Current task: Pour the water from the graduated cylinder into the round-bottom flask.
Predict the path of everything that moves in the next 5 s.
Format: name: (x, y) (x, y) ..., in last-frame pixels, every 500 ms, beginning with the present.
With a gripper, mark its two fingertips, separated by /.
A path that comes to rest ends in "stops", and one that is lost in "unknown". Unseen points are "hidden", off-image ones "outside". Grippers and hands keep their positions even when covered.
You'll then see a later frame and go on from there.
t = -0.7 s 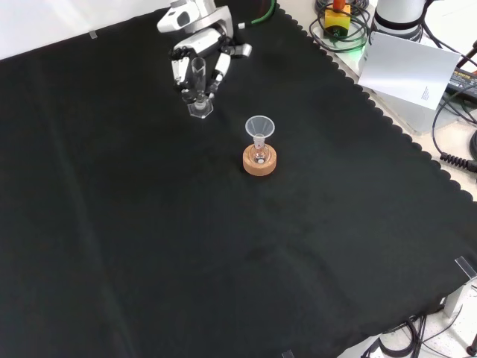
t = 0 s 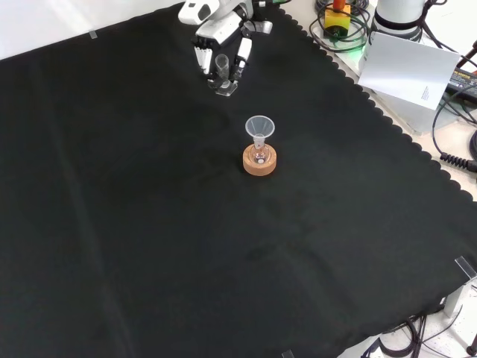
clear graduated cylinder: (224, 75) (237, 76) (251, 78) (258, 83) (258, 86) stops
robot gripper: (214, 84)/(233, 79) (228, 87)/(247, 81) (241, 89)/(262, 82) (250, 96)/(268, 88) stops

